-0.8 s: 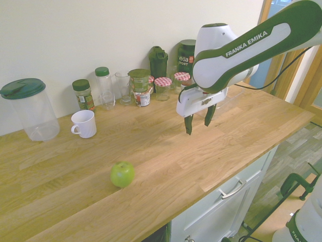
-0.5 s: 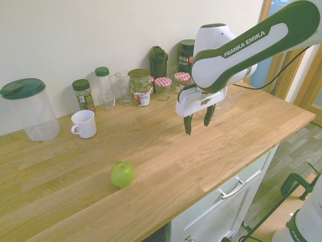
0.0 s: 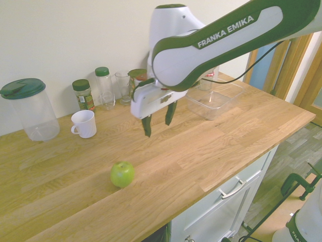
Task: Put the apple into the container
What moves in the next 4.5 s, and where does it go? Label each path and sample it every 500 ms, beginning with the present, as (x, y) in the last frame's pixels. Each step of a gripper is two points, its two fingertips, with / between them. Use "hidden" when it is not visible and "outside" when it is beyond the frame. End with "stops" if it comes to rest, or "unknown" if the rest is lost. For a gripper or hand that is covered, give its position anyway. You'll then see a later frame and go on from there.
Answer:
green apple: (122, 174) (122, 174) (122, 174) (123, 173) (122, 170) (119, 162) (149, 112) (198, 75) (218, 80) (220, 89)
robot gripper: (148, 137)/(168, 125) (125, 166)/(144, 148) (113, 185)/(131, 164) (117, 190)/(134, 168) (118, 189)/(134, 168) (115, 180)/(130, 162) (142, 126)/(159, 116) (190, 85)/(206, 81) (211, 89)/(226, 86) (213, 97)/(227, 95)

